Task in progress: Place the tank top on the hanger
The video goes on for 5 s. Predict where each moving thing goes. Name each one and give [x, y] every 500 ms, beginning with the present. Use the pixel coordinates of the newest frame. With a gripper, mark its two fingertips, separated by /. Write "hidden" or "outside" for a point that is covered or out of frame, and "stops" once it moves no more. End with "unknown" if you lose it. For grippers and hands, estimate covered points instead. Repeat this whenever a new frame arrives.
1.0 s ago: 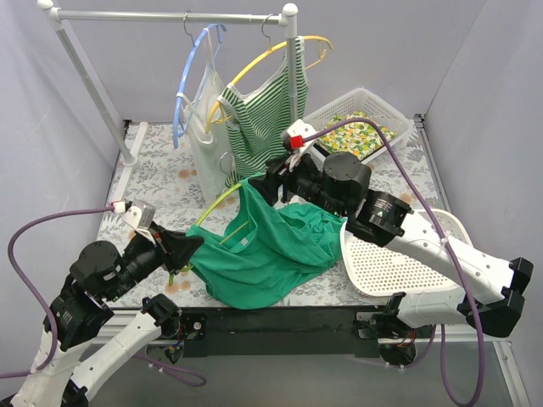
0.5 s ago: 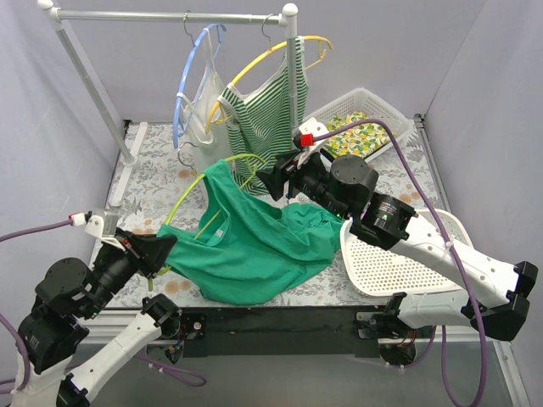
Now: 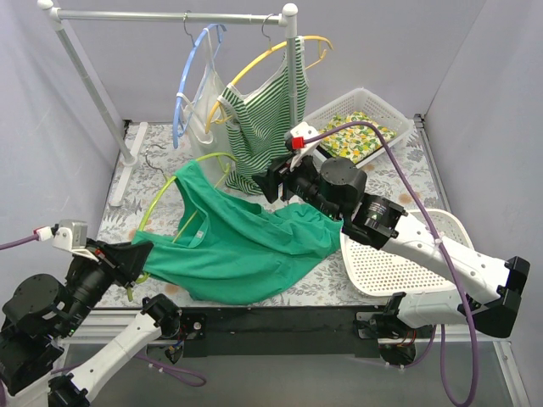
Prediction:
green tank top: [238, 242] [218, 241] [192, 223] [175, 200] [181, 203] [181, 201] [171, 188] [164, 170] [163, 164] [161, 164] [157, 155]
lime green hanger: [176, 209] [149, 206] [124, 171] [114, 135] [134, 129] [129, 123] [113, 109] [111, 85] [113, 80] [109, 80] [101, 69]
robot's left gripper: [148, 239]/[152, 240] [122, 241]/[126, 241] [115, 201]/[120, 200] [101, 167]/[108, 167] [124, 156]/[131, 156] [135, 145]/[140, 145] [105, 134]/[110, 132] [99, 103]/[104, 102] [99, 97]/[104, 96] [92, 100]/[97, 99] [87, 88]/[92, 87]
robot's right gripper: [253, 174]/[271, 160] [250, 176]/[268, 163] [249, 178]/[266, 164] [244, 183]/[261, 169] [240, 187]/[256, 173] [239, 189]/[254, 175] [236, 193]/[251, 178] [233, 207]/[246, 193] [231, 218]/[243, 205] [231, 221]/[242, 208] [231, 222]/[242, 209]

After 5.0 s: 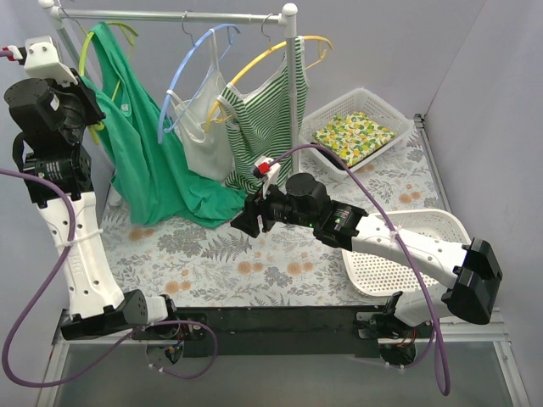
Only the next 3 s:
green tank top: [156, 154] [164, 158] [166, 158] [161, 155] [152, 150] [148, 145] [148, 144]
lime green hanger: [100, 68] [121, 70] [117, 71] [119, 69] stops
robot's left gripper: [86, 91]/[91, 90] [105, 89]/[109, 88] [98, 90]/[115, 87] [69, 82]/[111, 72] [123, 65]/[160, 67] [264, 138]/[291, 153] [257, 217]/[282, 224]
robot's right gripper: [231, 222]/[242, 209] [231, 222]/[242, 209] [231, 222]/[242, 209] [231, 222]/[242, 209] [239, 221]/[252, 209] [302, 201]/[323, 192] [305, 220]/[328, 213]

